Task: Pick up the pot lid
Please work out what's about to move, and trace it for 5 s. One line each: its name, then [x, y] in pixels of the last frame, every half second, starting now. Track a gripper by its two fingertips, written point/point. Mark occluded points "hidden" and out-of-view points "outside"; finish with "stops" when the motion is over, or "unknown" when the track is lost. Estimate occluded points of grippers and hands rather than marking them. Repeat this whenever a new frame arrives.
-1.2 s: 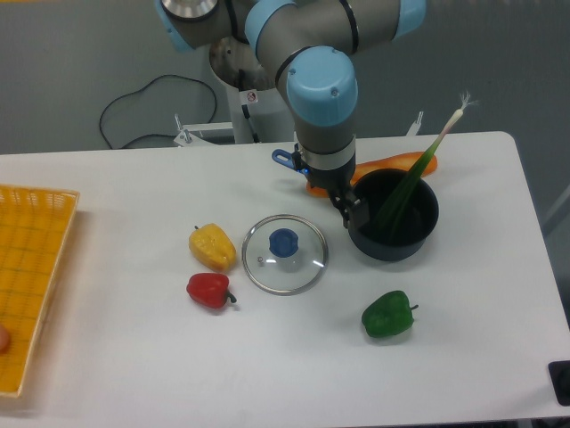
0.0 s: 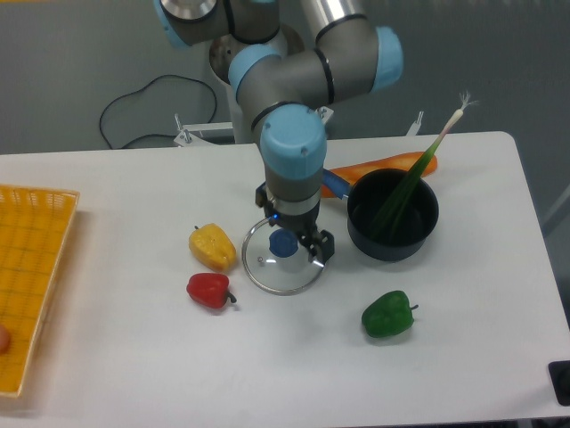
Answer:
gripper: [313, 256]/[276, 223] [303, 267]/[269, 235] [295, 280]/[271, 242] [291, 267]/[268, 229] [290, 260]/[267, 223] [296, 266]/[272, 230] [294, 264]/[271, 229] [296, 261]/[273, 225] [295, 262]/[273, 227] [293, 259]/[277, 234] [294, 258]/[282, 239]

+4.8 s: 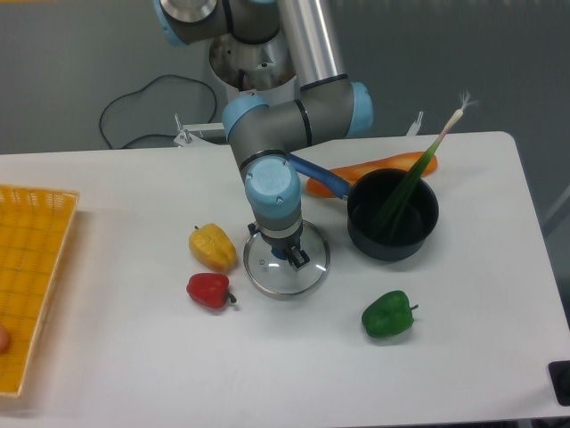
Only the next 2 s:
glass pot lid with blue knob: [287, 257] [289, 259] [297, 256] [307, 249] [309, 248]
gripper: [292, 258]/[280, 239] [296, 259]/[283, 239] [304, 255]/[289, 235] [316, 248]/[300, 228] [316, 246]/[301, 227]

